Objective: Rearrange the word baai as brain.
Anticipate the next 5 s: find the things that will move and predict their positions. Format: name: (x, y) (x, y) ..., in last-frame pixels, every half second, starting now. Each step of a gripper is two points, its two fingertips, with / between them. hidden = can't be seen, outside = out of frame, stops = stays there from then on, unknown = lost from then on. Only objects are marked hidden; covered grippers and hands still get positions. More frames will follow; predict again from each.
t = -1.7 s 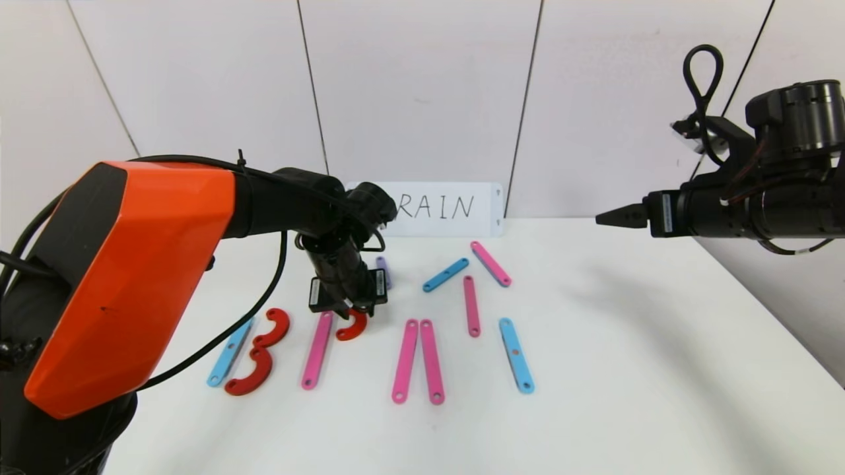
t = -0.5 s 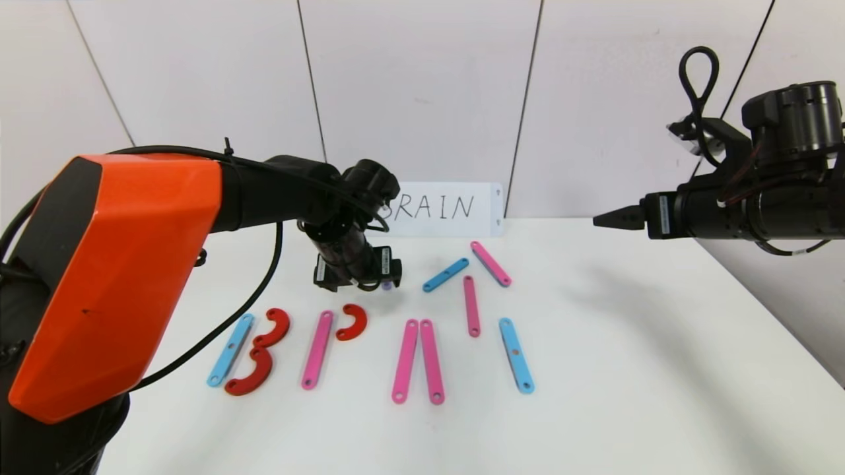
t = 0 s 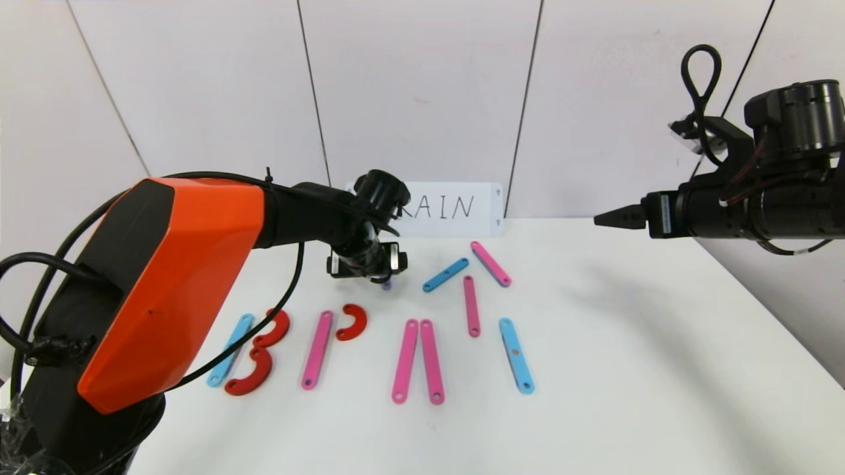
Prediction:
purple strip: (383, 273) hidden hidden (373, 274) (371, 273) (361, 283) (351, 293) (348, 315) (346, 340) (343, 364) (343, 369)
robot's left gripper: (348, 272)/(399, 268) (350, 273)/(399, 272) (350, 274)/(399, 274) (360, 274)/(389, 274) (371, 274)/(378, 274) (363, 269)/(370, 268) (350, 292)/(358, 291) (343, 319)/(352, 316) (334, 345)/(344, 342) (338, 363)/(348, 361) (339, 370)/(348, 368)

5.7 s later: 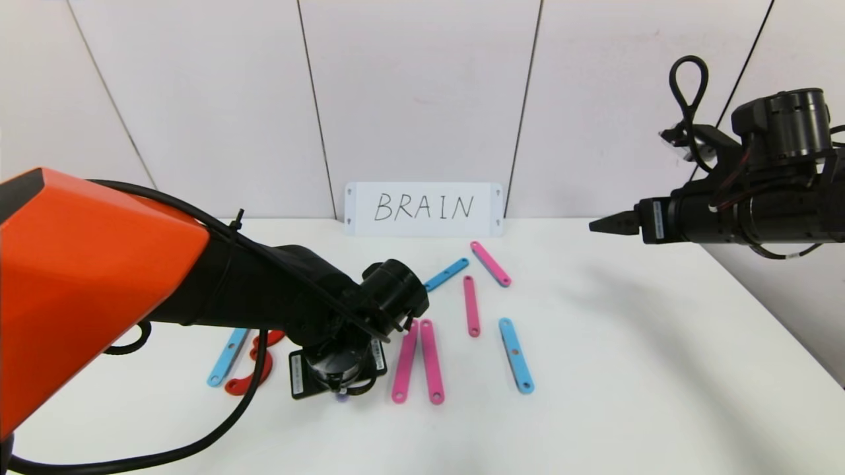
purple strip: (342, 373) (340, 375) (324, 379) (322, 383) (322, 383) (322, 383) (322, 383) (324, 383) stops
robot's left gripper: (335, 374)/(344, 372) (330, 376)/(356, 370) (312, 379)/(377, 363) (314, 379)/(381, 362) (316, 379)/(383, 362) (313, 378)/(380, 361) (309, 381)/(377, 364) (315, 383)/(382, 366) (318, 377)/(384, 360) (323, 373)/(388, 356) (326, 369)/(390, 352)

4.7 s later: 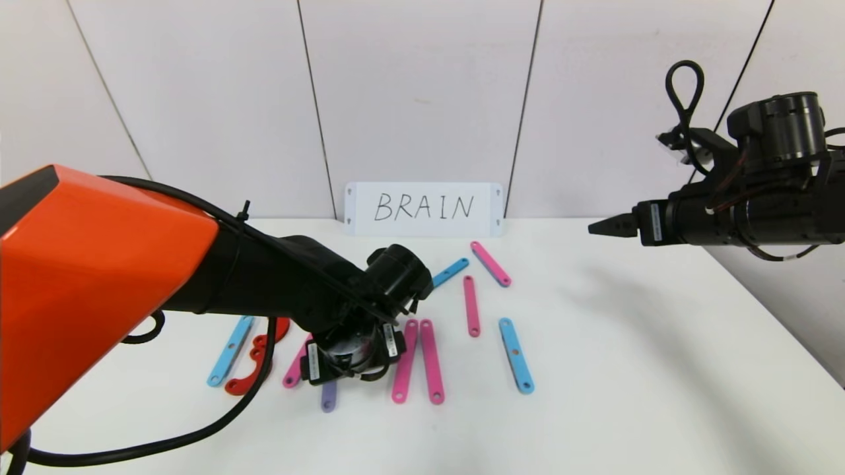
robot's left gripper: (325, 372)/(390, 354) (323, 362)/(389, 346) (304, 328)/(370, 319) (292, 313)/(349, 305) (281, 337)/(339, 329) (288, 349)/(346, 342) (298, 359)/(356, 353) (302, 357)/(361, 349) (299, 348)/(359, 340) (276, 295)/(336, 292) (247, 225)/(307, 232)
robot's right gripper: (594, 235)/(646, 231) (594, 235)/(645, 232) (587, 240)/(638, 236) (587, 241)/(638, 237) (586, 241)/(637, 237) (586, 242)/(637, 237) (585, 243)/(636, 239) (585, 244)/(635, 239) (583, 244)/(633, 240) (564, 233)/(615, 224) (525, 236)/(578, 224)

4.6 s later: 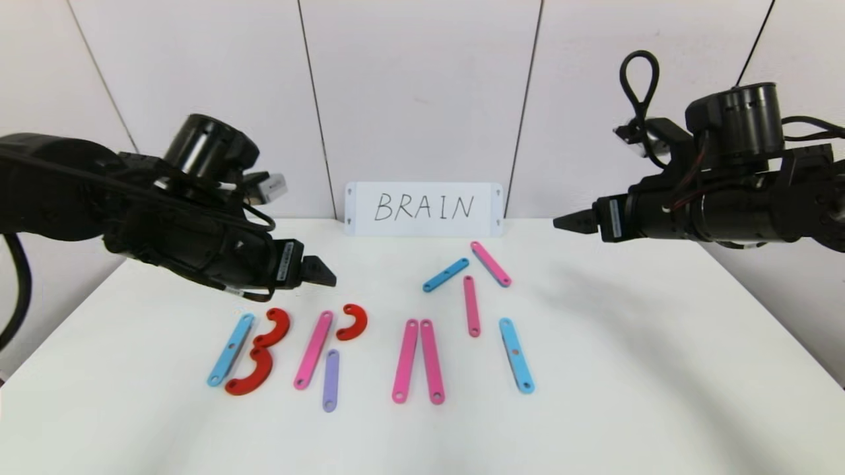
pink strip: (471, 306) (471, 306) (471, 306) (471, 306) (471, 306) (470, 306) (475, 305) (491, 299) (508, 294) (534, 301) (555, 327)
robot's left gripper: (268, 280)/(328, 280) (244, 223)/(304, 230) (243, 215)/(302, 223) (245, 217)/(304, 225) (249, 221)/(307, 229) stops
robot's right gripper: (558, 228)/(611, 219) (519, 242)/(573, 230) (486, 275)/(543, 263) (463, 298)/(520, 290) (454, 310)/(508, 300) (453, 312)/(495, 305) (467, 312)/(475, 311) (468, 312)/(475, 310) (483, 294)/(491, 293) (534, 304)/(542, 304) (554, 333)/(563, 333)

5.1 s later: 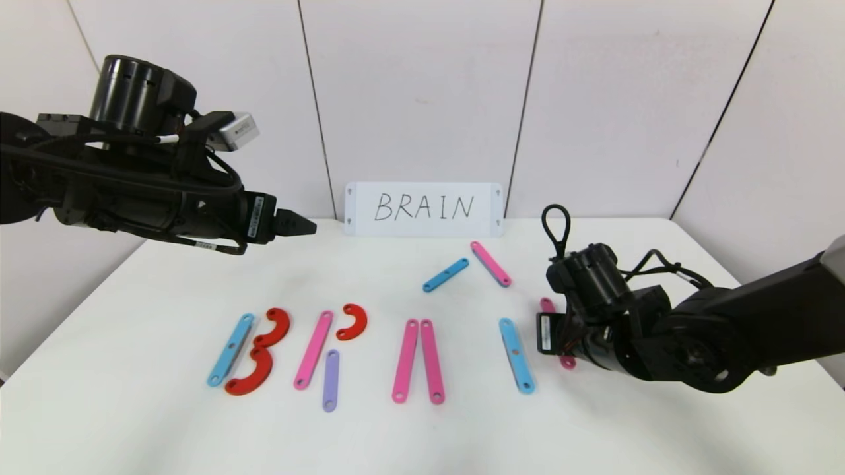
robot's right gripper: (554, 338)/(563, 338) (554, 348)/(563, 348) (550, 351)/(570, 352) (533, 347)/(592, 349) (516, 297)/(577, 300) (468, 253)/(524, 254) (430, 257)/(482, 256) (423, 270)/(473, 271) (421, 274)/(470, 276) (422, 282)/(471, 283) (424, 284)/(469, 284)

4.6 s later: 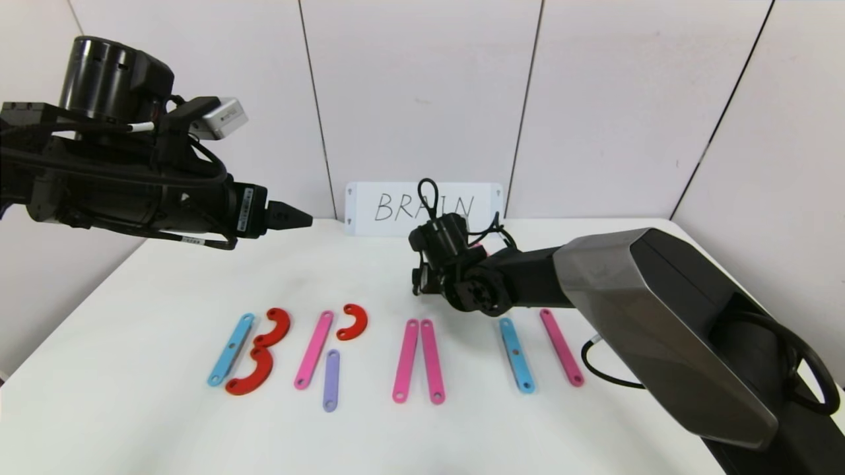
blue strip: hidden hidden hidden hidden (513, 261) (567, 286) (590, 318) (598, 338) (594, 341) (590, 337) (588, 334)
robot's right gripper: (422, 283)/(471, 284) (431, 284)/(461, 285) (445, 283)/(450, 283) (457, 269)/(463, 268) (512, 267)/(518, 266) (569, 294)/(575, 293) (596, 327)/(600, 325) (600, 343)/(604, 341) (596, 349)/(601, 347) (591, 341)/(595, 338) (589, 344)/(594, 342)

